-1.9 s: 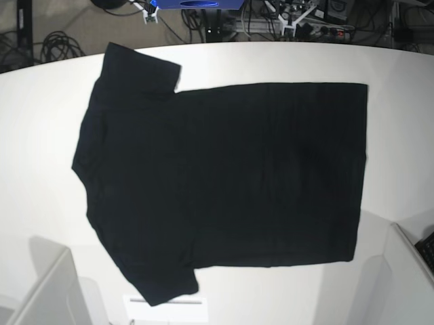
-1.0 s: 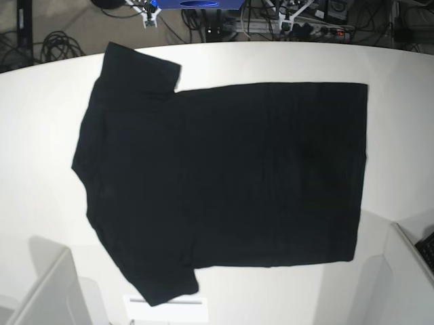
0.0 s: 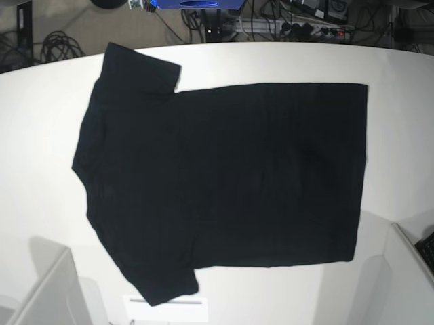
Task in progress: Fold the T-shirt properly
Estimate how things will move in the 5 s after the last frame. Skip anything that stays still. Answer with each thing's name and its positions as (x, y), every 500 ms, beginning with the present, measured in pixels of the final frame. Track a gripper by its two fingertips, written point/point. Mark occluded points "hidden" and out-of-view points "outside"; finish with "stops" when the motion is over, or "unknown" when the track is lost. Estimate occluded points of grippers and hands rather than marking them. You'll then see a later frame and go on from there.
robot's left gripper: outside outside (326, 12)/(325, 12) (348, 39)/(348, 39) (390, 61)/(378, 63) (387, 78)/(375, 81) (383, 84)/(371, 88) (378, 81)/(368, 86) (365, 91)/(355, 97) (373, 93)/(363, 98) (377, 91)/(356, 103)
robot's right gripper: outside outside (79, 20)/(78, 19) (65, 65)/(65, 65) (104, 99)/(83, 93) (101, 97)/(83, 89) (119, 92)/(102, 87) (112, 87)/(111, 87) stops

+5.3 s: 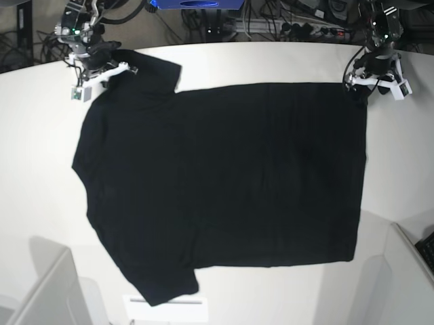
black T-shirt: (214, 174) (214, 174) (213, 166) (214, 165) (216, 171) (217, 177) (218, 183) (220, 188) stops
robot's left gripper: (376, 94)/(357, 107) (357, 101)/(350, 105) (351, 94)/(350, 95) (362, 84)/(361, 84) (367, 104)/(366, 104) (365, 124)/(364, 124) (364, 133)/(363, 133) (371, 144)/(370, 144) (371, 149)/(370, 149) (370, 150)/(369, 151) (384, 149)/(359, 166)
robot's right gripper: (112, 88)/(112, 88) (112, 89)/(112, 88) (103, 78)/(102, 78) (104, 78)/(104, 77) (103, 109)/(102, 109) (101, 146)/(100, 146) (107, 163)/(106, 163) (110, 174)/(110, 174) (110, 178)/(110, 178) (110, 178)/(110, 178) (112, 184)/(99, 178)

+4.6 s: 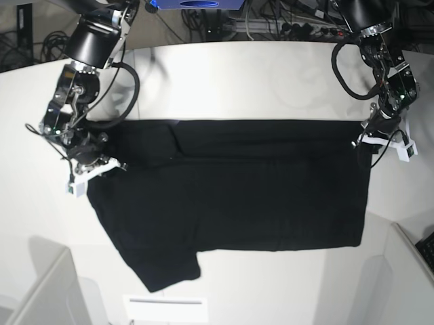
black T-shirt: (220, 190) (220, 190) (220, 190) (220, 190) (220, 190) (220, 190) (220, 190) (220, 190) (220, 187) (216, 174) (212, 160)
robot's left gripper: (370, 150)/(369, 151) (387, 151)/(360, 169) (414, 122)/(391, 142) (415, 108)/(391, 125) (423, 104)/(399, 122) (396, 111)/(372, 127) (385, 113)/(364, 131) (378, 133)/(360, 153) (361, 143)/(351, 152) (352, 136)/(351, 137) (351, 108)/(349, 108)
robot's right gripper: (110, 178)/(110, 178) (104, 184)/(92, 177) (76, 155)/(65, 145) (60, 134)/(55, 122) (69, 124)/(65, 112) (88, 136)/(84, 124) (84, 141)/(80, 129) (84, 140)/(80, 129) (80, 141)/(75, 129) (71, 132)/(70, 131) (58, 113)/(58, 112)

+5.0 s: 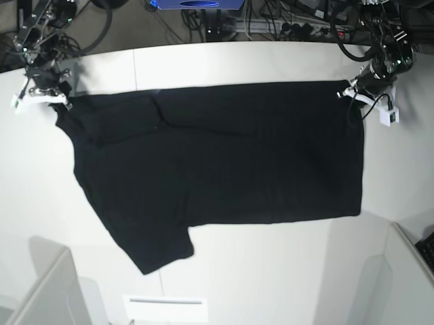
black T-shirt: (212, 160) (210, 143) (210, 139) (211, 136) stops
robot's left gripper: (351, 108)/(349, 108) (351, 91)/(350, 92) (352, 84)/(350, 85) (352, 85)/(350, 85) (361, 82)/(341, 86) (401, 81)/(378, 91) (397, 106)/(397, 106) (398, 107)/(398, 107) (397, 107)/(397, 107) stops
robot's right gripper: (58, 113)/(58, 112) (61, 87)/(60, 86) (60, 81)/(59, 80) (60, 82)/(60, 81) (57, 77)/(51, 67) (39, 86)/(33, 76) (66, 164)/(58, 156) (93, 220)/(78, 208) (108, 223)/(89, 217) (114, 223)/(96, 217) (114, 217)/(106, 215)

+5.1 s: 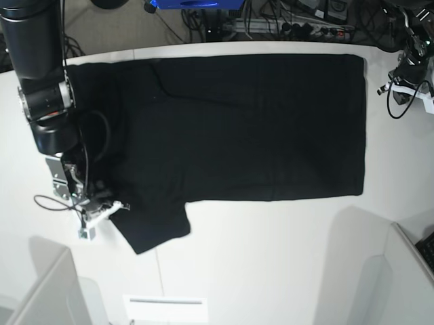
black T-shirt: (211, 135) (211, 135) (211, 135) (211, 135) (211, 135) (210, 133) (210, 132) (209, 131) (207, 127) (207, 120) (208, 113)
robot's left gripper: (397, 104)/(397, 104) (417, 139)/(387, 155) (382, 188)/(356, 199) (365, 192)/(346, 198) (356, 190)/(355, 191) (361, 191)/(360, 191) (365, 185)/(365, 186) (364, 175)/(363, 175) (373, 168)/(372, 168) (378, 145)/(377, 145) (376, 143)/(375, 143)
robot's right gripper: (112, 216)/(109, 215) (112, 214)/(111, 214) (112, 215)/(112, 215) (113, 216)/(112, 215) (113, 215)/(112, 215) (106, 210)/(106, 210) (112, 222)/(112, 222) (100, 215)/(100, 215) (100, 209)/(99, 209) (90, 201)/(89, 200) (84, 190)/(83, 190)

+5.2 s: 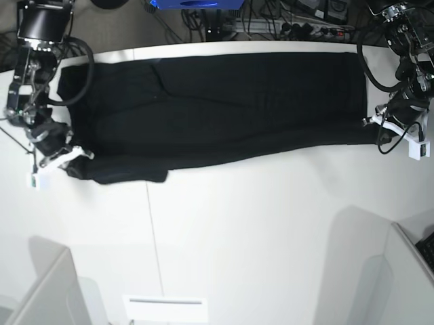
black T-shirt: (209, 110) (211, 103) (212, 101) (213, 99) (214, 96) (214, 95) (215, 95) (215, 95) (215, 95) (215, 99) (215, 114)
robot's left gripper: (376, 142)/(375, 142) (372, 130)/(371, 130) (372, 127)/(371, 127) (379, 121)/(378, 121) (376, 104)/(375, 105) (374, 94)/(373, 94) (385, 95)/(365, 97) (363, 97)/(362, 97) (360, 95)/(360, 95) (345, 97)/(345, 97) (340, 114)/(340, 114)
robot's right gripper: (77, 181)/(77, 181) (77, 158)/(77, 158) (68, 146)/(67, 145) (70, 134)/(70, 133) (75, 116)/(74, 116) (76, 110)/(75, 110) (70, 109)/(60, 105) (82, 142)/(82, 142) (69, 139)/(69, 139) (94, 116)/(94, 116) (91, 137)/(91, 137)

